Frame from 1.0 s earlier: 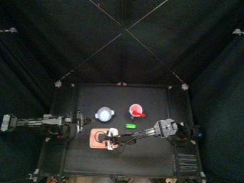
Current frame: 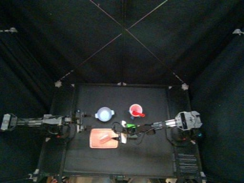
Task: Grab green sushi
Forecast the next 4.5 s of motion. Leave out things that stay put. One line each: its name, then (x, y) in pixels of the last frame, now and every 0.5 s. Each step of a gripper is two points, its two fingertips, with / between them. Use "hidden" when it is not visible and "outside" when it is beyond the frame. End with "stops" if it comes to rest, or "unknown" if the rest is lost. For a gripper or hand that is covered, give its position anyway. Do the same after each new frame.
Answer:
robot's left gripper: (94, 117)/(94, 126) (96, 119)/(96, 127) (97, 118)/(97, 127) (99, 115)/(100, 124) (98, 122)/(100, 131) (98, 133)/(100, 141) (100, 138)/(102, 147) (100, 137)/(102, 146) (101, 137)/(104, 145) (101, 137)/(104, 145)
robot's right gripper: (111, 140)/(112, 131) (114, 139)/(114, 129) (118, 140)/(117, 130) (120, 140)/(119, 130) (124, 140)/(122, 131) stops

